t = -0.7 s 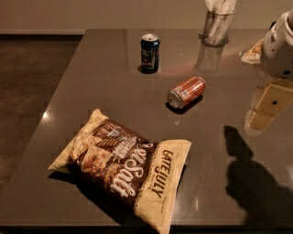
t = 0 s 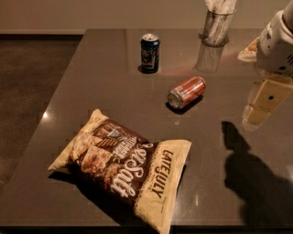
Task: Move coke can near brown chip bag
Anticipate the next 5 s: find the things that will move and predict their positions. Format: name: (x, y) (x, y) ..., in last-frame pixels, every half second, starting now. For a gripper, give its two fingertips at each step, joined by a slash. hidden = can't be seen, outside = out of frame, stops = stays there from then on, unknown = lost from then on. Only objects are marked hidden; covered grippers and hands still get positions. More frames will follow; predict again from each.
red coke can: (186, 92) (186, 92) (186, 92) (186, 92) (186, 92) (186, 92) (182, 92) (177, 90) (171, 89) (159, 99) (150, 110)
robot gripper: (239, 58)/(248, 129) (229, 54)/(244, 117) (216, 52)/(237, 107) (203, 53)/(228, 101) (191, 60)/(217, 102) (179, 66)/(206, 103) (172, 70)/(197, 101) (168, 73)/(188, 99) (164, 76)/(179, 96) (152, 86)/(167, 105) (143, 97)/(158, 117)

